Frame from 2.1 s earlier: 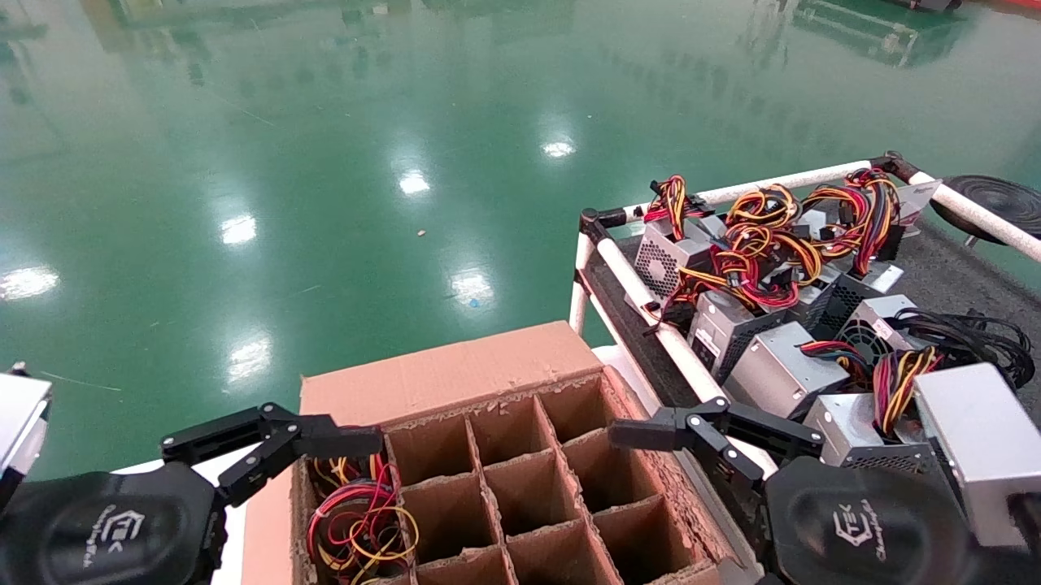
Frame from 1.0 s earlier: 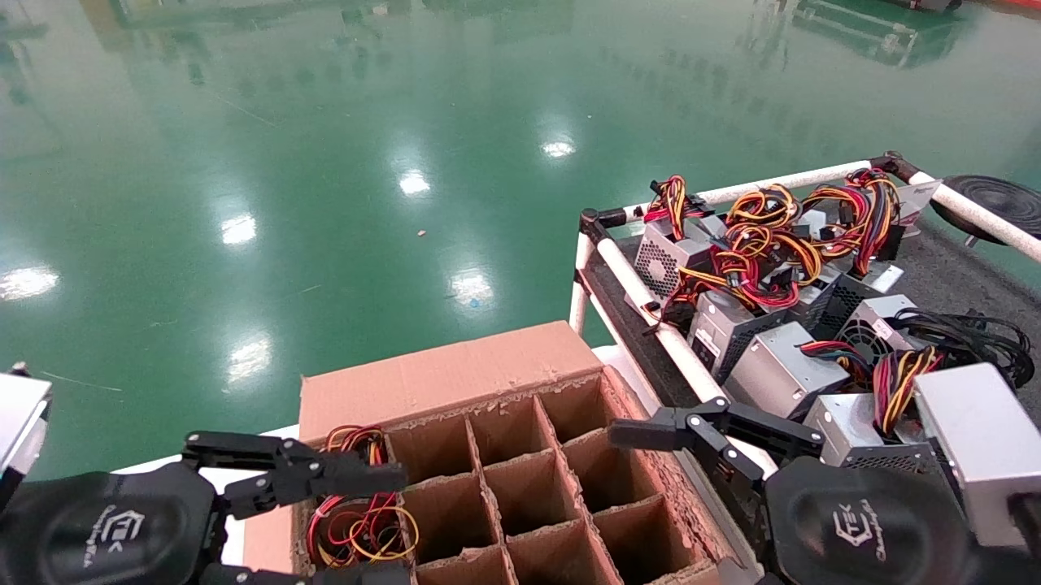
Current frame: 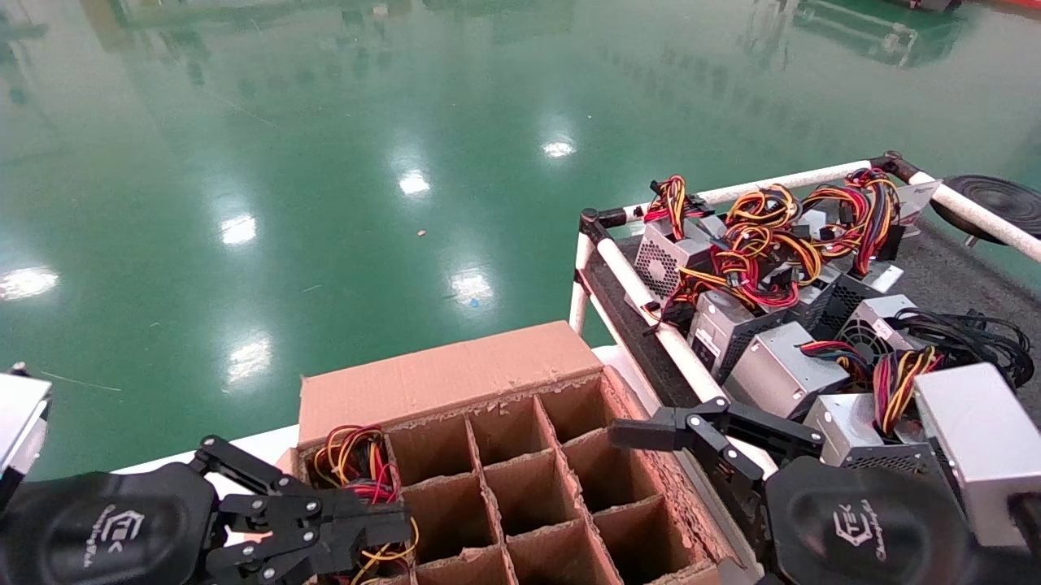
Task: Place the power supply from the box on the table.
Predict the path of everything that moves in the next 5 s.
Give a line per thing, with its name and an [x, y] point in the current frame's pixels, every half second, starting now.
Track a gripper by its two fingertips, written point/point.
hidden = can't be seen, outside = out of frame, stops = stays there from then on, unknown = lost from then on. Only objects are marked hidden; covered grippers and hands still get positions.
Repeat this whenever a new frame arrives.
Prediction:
left gripper: [410, 518]/[412, 526] [408, 491]/[410, 557] [395, 463]/[396, 575] [386, 445]/[386, 583] stops
right gripper: [610, 434]/[615, 583] [564, 481]/[561, 583] [483, 496]/[470, 583] [421, 494]/[397, 579] [389, 467]/[352, 565] [376, 464]/[333, 564] [374, 456]/[328, 547] [372, 451]/[322, 535] [360, 462]/[314, 538] [342, 488]/[317, 535] [323, 491]/[318, 507]

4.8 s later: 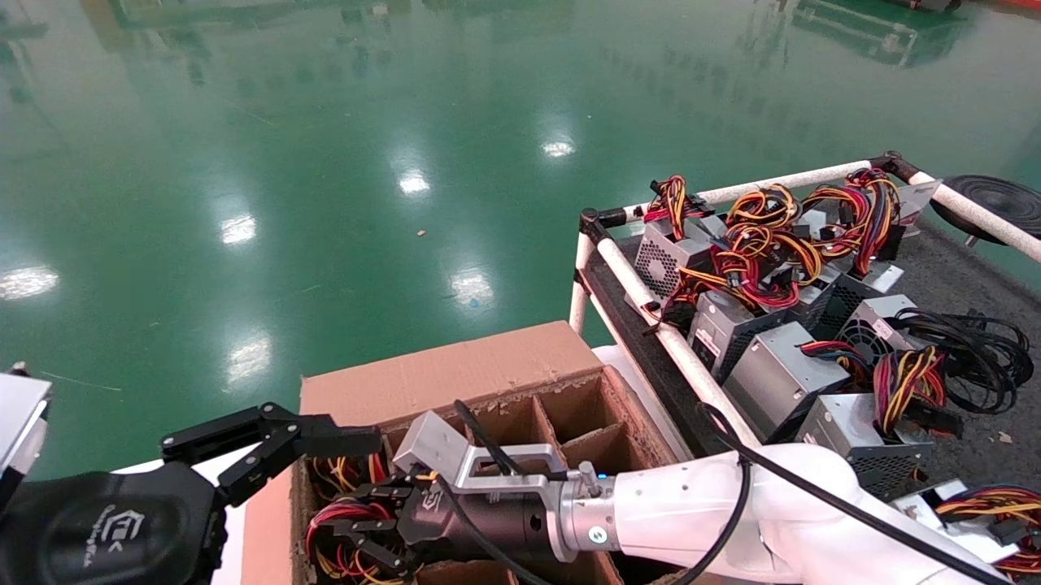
grey power supply with colored wires: [364, 549] [359, 540] [354, 532] [358, 504] [363, 468] [467, 260] [746, 195] [909, 243] [1002, 320] [1030, 448] [1022, 468]
right gripper: [332, 507]/[327, 525] [309, 466]/[304, 481] [286, 426]/[281, 438] [304, 367]/[298, 377] [314, 281]/[306, 292] [420, 54]/[412, 67] outside outside outside outside outside

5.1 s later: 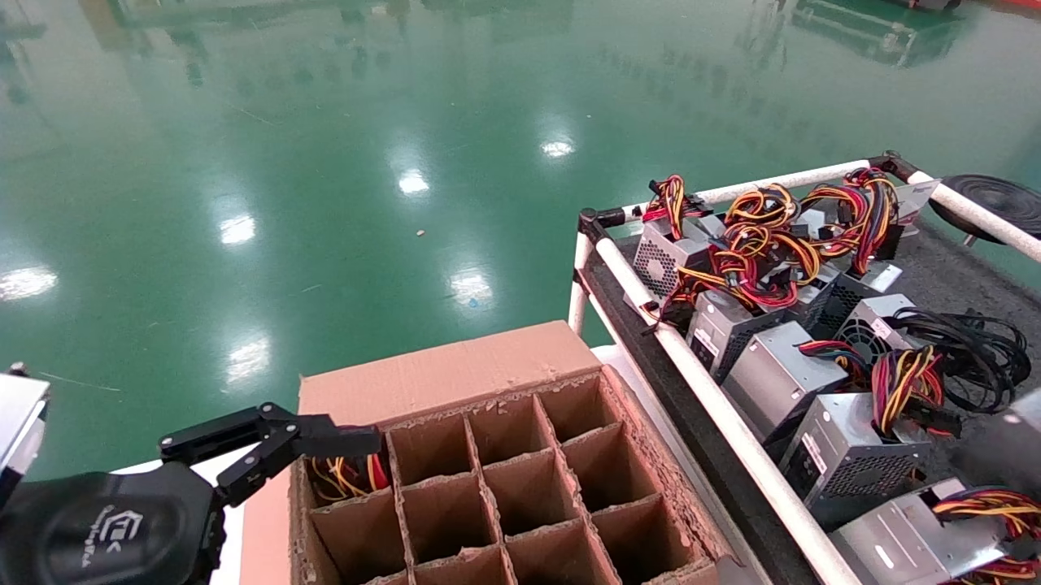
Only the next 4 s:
grey power supply with colored wires: [1018, 449] [982, 455] [976, 464] stops
right gripper: outside outside outside outside outside outside outside [883, 309]/[852, 353] [772, 336]/[754, 431]

